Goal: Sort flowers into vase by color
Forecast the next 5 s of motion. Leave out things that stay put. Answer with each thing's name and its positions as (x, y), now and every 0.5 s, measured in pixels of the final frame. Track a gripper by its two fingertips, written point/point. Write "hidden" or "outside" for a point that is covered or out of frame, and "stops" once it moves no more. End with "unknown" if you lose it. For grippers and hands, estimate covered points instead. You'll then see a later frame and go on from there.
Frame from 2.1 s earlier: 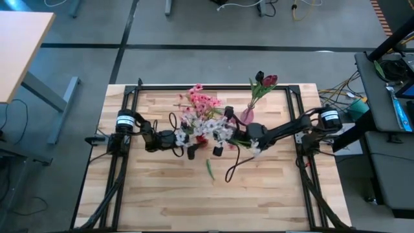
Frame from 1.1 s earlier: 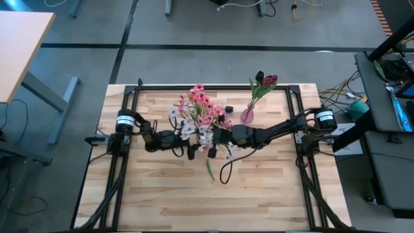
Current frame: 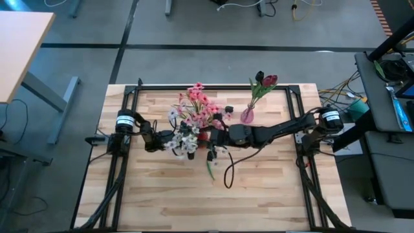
robot's left gripper: (203, 132)/(206, 142) (203, 132)/(206, 142) (203, 132)/(206, 142) (203, 132)/(206, 142) (203, 131)/(205, 141) (203, 131)/(206, 141) (203, 131)/(206, 141) (202, 131)/(206, 143) (189, 128)/(192, 140) (186, 118)/(191, 130) (182, 108)/(187, 119)
robot's right gripper: (194, 137)/(195, 130) (194, 129)/(194, 129) (199, 131)/(199, 131) (199, 132)/(199, 131) (200, 137)/(203, 129) (210, 144)/(212, 134) (227, 141)/(228, 129) stops

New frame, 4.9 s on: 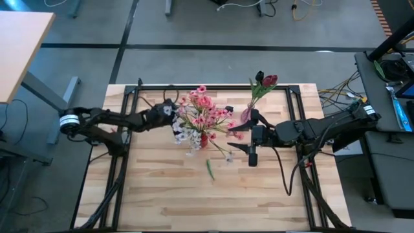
black tulip: (212, 112) (212, 112) (212, 112) (212, 112) (211, 101) (208, 87) (198, 70) (183, 67) (177, 65) (185, 67) (193, 68)
robot's left gripper: (185, 110)/(190, 121) (181, 97)/(186, 107) (188, 99)/(191, 109) (188, 100)/(190, 108) (188, 104)/(188, 104) (186, 97)/(186, 97) (175, 81)/(175, 81) (159, 79)/(159, 79) (172, 91)/(172, 91) (180, 95)/(180, 95) (180, 95)/(180, 95)
robot's right gripper: (228, 142)/(229, 131) (228, 142)/(229, 131) (228, 142)/(229, 131) (228, 142)/(229, 130) (228, 142)/(229, 130) (228, 142)/(229, 131) (228, 142)/(229, 131) (227, 134)/(229, 121) (222, 101)/(224, 88) (198, 85)/(202, 68) (184, 79)/(186, 68)

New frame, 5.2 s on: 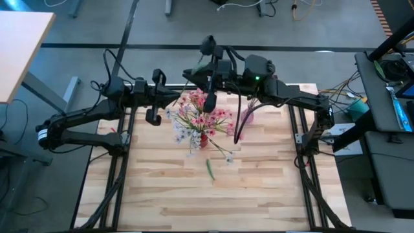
black tulip: (195, 69) (219, 71) (247, 69) (261, 77) (264, 83) (262, 84) (262, 86) (263, 89) (268, 89) (264, 90) (256, 90)
robot's left gripper: (181, 95)/(181, 95) (178, 87)/(178, 96) (170, 88)/(172, 101) (161, 87)/(163, 98) stops
robot's right gripper: (185, 75)/(186, 72) (203, 69)/(203, 69) (239, 73)/(239, 73) (258, 81)/(258, 81) (258, 81)/(258, 81) (257, 82)/(257, 82) (254, 84)/(255, 84) (253, 86)/(258, 83) (255, 87)/(264, 82) (255, 83)/(255, 83) (249, 82)/(250, 82)

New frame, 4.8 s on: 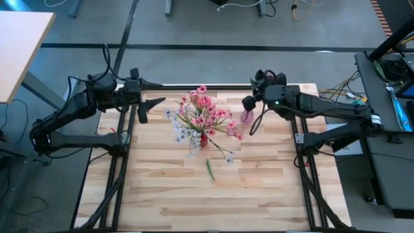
black tulip: (258, 89) (250, 91) (250, 93) (249, 95) (249, 97) (249, 101) stops
robot's left gripper: (163, 87)/(166, 98) (164, 87)/(166, 98) (164, 87)/(166, 98) (164, 87)/(166, 98) (164, 87)/(166, 98) (164, 87)/(166, 98) (160, 80)/(163, 91) (169, 108)/(170, 120) (151, 155)/(150, 163) (157, 175)/(157, 176) (169, 158)/(169, 158)
robot's right gripper: (251, 82)/(251, 82) (247, 84)/(247, 83) (247, 87)/(247, 87) (246, 89)/(247, 89) (246, 89)/(246, 89) (243, 91)/(250, 85) (248, 85)/(258, 77) (253, 83)/(262, 74) (265, 121)/(268, 110) (272, 152)/(270, 141) (262, 158)/(259, 147)

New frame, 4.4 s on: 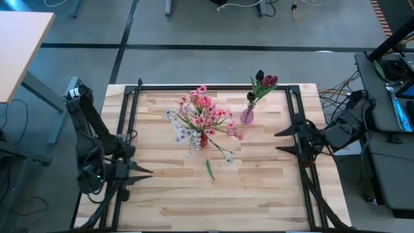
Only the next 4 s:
robot's left gripper: (153, 173)/(152, 176) (170, 162)/(170, 162) (165, 144)/(165, 144) (163, 137)/(163, 137) (165, 139)/(165, 139) (167, 141)/(167, 141) (168, 142)/(168, 142) stops
robot's right gripper: (274, 148)/(273, 137) (264, 159)/(261, 147) (257, 148)/(255, 137) (263, 144)/(261, 133) (268, 154)/(264, 144) (271, 153)/(265, 145) (271, 161)/(266, 152) (268, 163)/(262, 155) (267, 163)/(262, 155)

